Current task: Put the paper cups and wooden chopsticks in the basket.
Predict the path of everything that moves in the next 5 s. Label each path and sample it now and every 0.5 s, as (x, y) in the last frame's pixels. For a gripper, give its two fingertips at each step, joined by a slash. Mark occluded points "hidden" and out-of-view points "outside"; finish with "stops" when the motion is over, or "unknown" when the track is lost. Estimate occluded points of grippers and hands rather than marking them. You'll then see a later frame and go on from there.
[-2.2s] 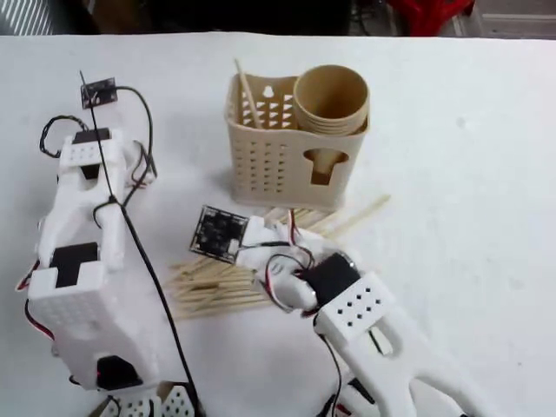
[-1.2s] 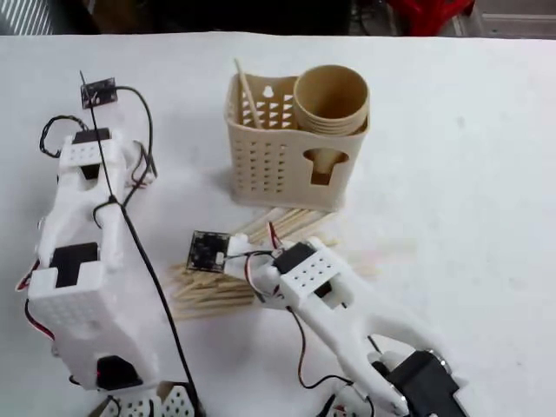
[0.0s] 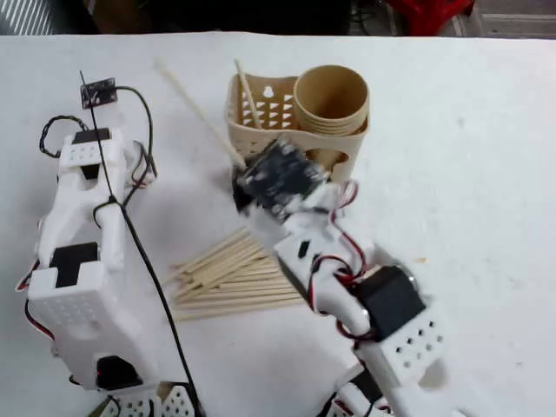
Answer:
wooden chopstick: (224, 143) (251, 63) (252, 84) (257, 116) stops
wooden chopstick: (254, 276) (254, 276) (254, 276) (254, 276) (254, 276) (254, 276) (254, 276) (254, 276) (254, 276) (252, 275) (247, 249)
right gripper: (236, 166)/(243, 161) (241, 43)/(248, 41) (239, 62)/(252, 57) (241, 134)/(257, 123) (249, 263)/(259, 246) (259, 304)/(264, 284) (258, 305)/(262, 288) (267, 293)/(270, 283) (275, 290)/(281, 271) (247, 278)/(251, 264) (238, 249)/(241, 242)

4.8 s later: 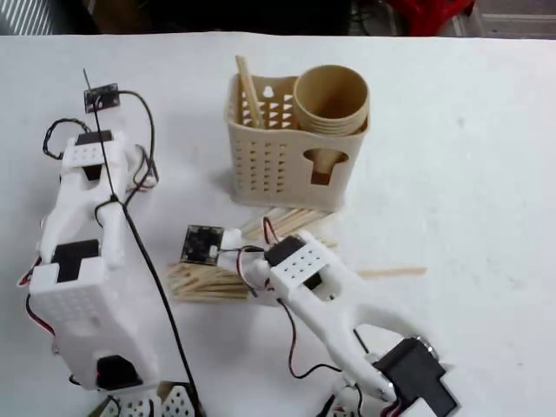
wooden chopstick: (249, 272) (244, 214) (238, 155) (233, 97) (231, 60) hidden (254, 122) stops
left gripper: (130, 168)/(151, 166) (130, 168)/(151, 166) (130, 168)/(151, 166) (130, 168)/(151, 166) (130, 168)/(151, 166) (130, 168)/(151, 166) (132, 169)/(152, 170) (158, 169)/(176, 176) (191, 193)/(205, 203) (223, 217)/(234, 229) (255, 242)/(263, 255)
right gripper: (242, 276)/(245, 268) (232, 208)/(236, 202) (221, 141)/(227, 135) (210, 73)/(218, 68) (210, 35)/(218, 30) (207, 45)/(229, 35) (258, 180)/(274, 165) (355, 275)/(373, 264) (358, 283)/(375, 272) (361, 291)/(378, 281) (363, 300)/(381, 289)

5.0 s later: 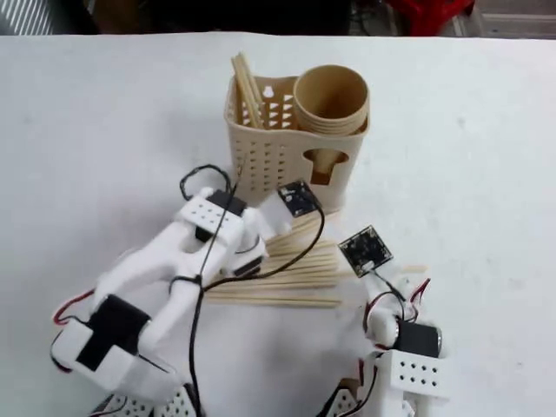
wooden chopstick: (259, 246) (259, 244) (251, 236) (232, 173) (241, 80) (261, 57) (271, 56) (281, 110) (283, 123) stops
wooden chopstick: (346, 275) (346, 275) (346, 275) (346, 275) (346, 275) (346, 275) (346, 275) (346, 275) (346, 275) (345, 269) (344, 263)
left gripper: (255, 242)/(263, 255) (256, 242)/(261, 251) (246, 236)/(250, 242) (228, 170)/(233, 176) (237, 77)/(246, 79) (258, 44)/(267, 46) (268, 39)/(280, 40) (238, 53)/(255, 56) (251, 156)/(263, 167) (259, 209)/(267, 221) (261, 244)/(267, 254)

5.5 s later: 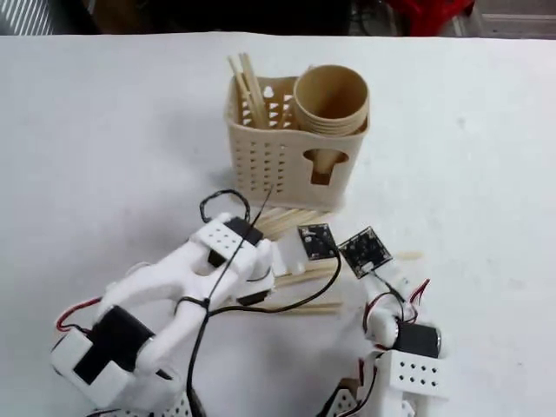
wooden chopstick: (255, 286) (252, 256) (268, 163) (259, 123) (250, 83) (244, 52) (276, 123) stops
wooden chopstick: (257, 281) (251, 252) (264, 159) (255, 120) (245, 81) (240, 52) (265, 116) stops
left gripper: (264, 279)/(267, 288) (254, 248)/(258, 256) (265, 155)/(272, 162) (254, 112)/(263, 117) (243, 70)/(255, 72) (235, 36)/(250, 36) (203, 47)/(225, 47) (97, 97)/(119, 95) (98, 138)/(120, 135) (98, 166)/(119, 161) (97, 171)/(117, 165)
right gripper: (363, 300)/(381, 289) (363, 300)/(381, 289) (363, 300)/(381, 289) (363, 300)/(381, 289) (363, 300)/(381, 289) (363, 300)/(381, 289) (363, 300)/(381, 289) (354, 300)/(370, 289) (308, 302)/(317, 286) (266, 308)/(271, 289) (248, 309)/(250, 292)

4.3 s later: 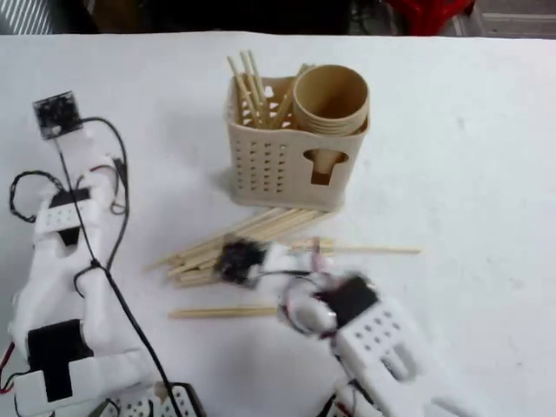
wooden chopstick: (260, 308) (260, 308) (266, 297) (273, 286) (275, 274) (263, 272) (258, 287) (257, 287) (255, 287) (253, 219) (250, 109)
right gripper: (280, 303)/(286, 284) (246, 315)/(248, 296) (251, 300)/(254, 285) (257, 285)/(260, 275) (258, 268)/(262, 261) (247, 269)/(251, 261) (245, 289)/(248, 280) (235, 289)/(238, 278) (226, 287)/(228, 277) (227, 209)/(231, 203) (229, 85)/(235, 80)

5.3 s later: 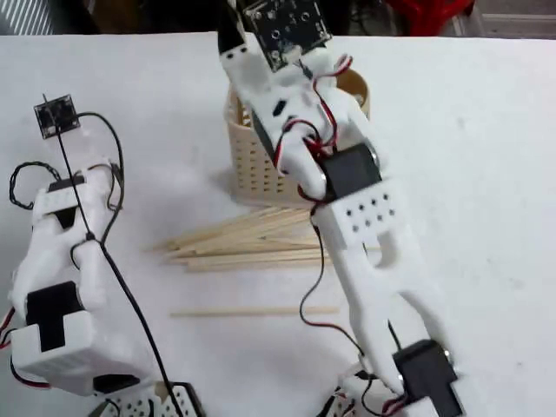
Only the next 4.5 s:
wooden chopstick: (248, 43) hidden (273, 122) stops
wooden chopstick: (254, 312) (254, 312) (254, 312) (254, 312) (254, 312) (254, 312) (256, 306) (257, 283) (260, 234) (266, 79)
left gripper: (98, 172)/(118, 166) (98, 172)/(118, 166) (98, 172)/(118, 166) (126, 182)/(144, 186) (211, 243)/(219, 260) (267, 300)/(268, 317) (276, 300)/(277, 313) (274, 278)/(276, 288) (271, 226)/(274, 232) (264, 55)/(273, 57)
right gripper: (229, 10)/(238, 6) (230, 35)/(246, 27) (265, 121)/(283, 110) (354, 244)/(372, 235) (374, 288)/(393, 280) (376, 296)/(394, 289) stops

